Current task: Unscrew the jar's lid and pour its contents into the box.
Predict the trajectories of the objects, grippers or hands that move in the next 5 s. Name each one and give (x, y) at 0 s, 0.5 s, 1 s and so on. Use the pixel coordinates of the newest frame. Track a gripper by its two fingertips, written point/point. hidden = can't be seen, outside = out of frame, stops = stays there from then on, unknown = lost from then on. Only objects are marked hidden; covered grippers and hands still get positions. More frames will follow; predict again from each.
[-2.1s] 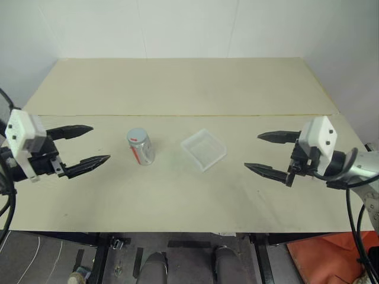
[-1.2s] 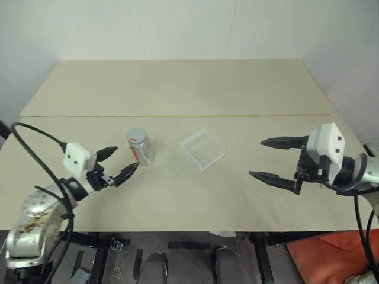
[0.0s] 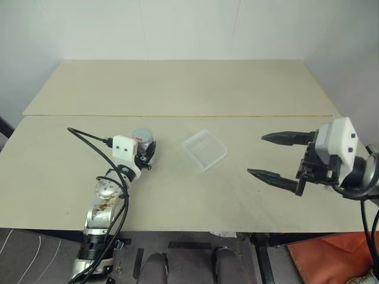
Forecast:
silver jar with red stripe: (145, 148) (158, 131) (188, 129) (198, 129) (196, 134) (186, 152) (175, 141) (181, 136) (179, 139) stops
grey lid with red arrow: (142, 136) (155, 116) (188, 112) (198, 113) (196, 118) (186, 137) (173, 125) (180, 120) (177, 123) stops
left gripper: (136, 136)/(156, 141) (161, 119)/(172, 130) (195, 119)/(202, 133) (205, 121)/(211, 135) (204, 125)/(209, 140) (196, 143)/(198, 162) (182, 130)/(187, 147) (189, 126)/(194, 142) (186, 129)/(192, 145) stops
right gripper: (261, 138)/(247, 170) (220, 108)/(203, 138) (196, 98)/(179, 123) (191, 98)/(176, 116) (187, 103)/(177, 122) (174, 126)/(179, 152) (206, 104)/(196, 133) (184, 101)/(167, 127) (182, 107)/(166, 132) (186, 111)/(171, 136) (185, 108)/(169, 134)

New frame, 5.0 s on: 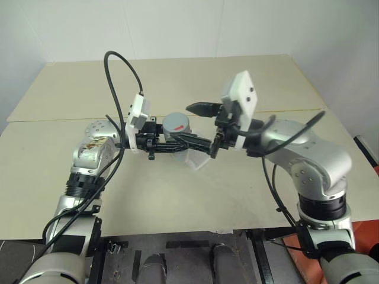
right gripper: (185, 108)/(169, 134) (184, 109)/(168, 134) (183, 109)/(167, 135) (176, 107)/(160, 133) (168, 104)/(152, 131) (179, 105)/(161, 130) (190, 110)/(175, 135) (200, 110)/(184, 136) (200, 112)/(185, 137) (188, 111)/(172, 136) (175, 109)/(159, 134)

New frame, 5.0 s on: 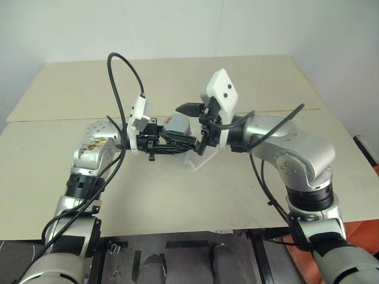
silver jar with red stripe: (178, 141) (170, 139) (160, 135) (152, 124) (172, 114) (196, 107) (199, 105) (181, 97) (152, 116) (148, 135) (146, 135)
grey lid with red arrow: (176, 125) (199, 132) (227, 141) (246, 159) (250, 164) (254, 166) (254, 166) (252, 166) (250, 165) stops
left gripper: (185, 131)/(192, 148) (177, 128)/(184, 145) (167, 125)/(175, 141) (157, 115)/(167, 127) (177, 108)/(186, 116) (204, 105)/(210, 108) (206, 102)/(213, 104) (184, 92)/(195, 94) (145, 109)/(164, 113) (136, 128)/(156, 135) (130, 138)/(152, 149)
right gripper: (175, 109)/(159, 134) (198, 119)/(182, 138) (226, 132)/(211, 144) (245, 151)/(231, 157) (244, 145)/(229, 155) (241, 133)/(225, 148) (239, 133)/(224, 148) (240, 135)/(224, 151) (238, 134)/(221, 151) (235, 137)/(219, 155) (235, 143)/(219, 161)

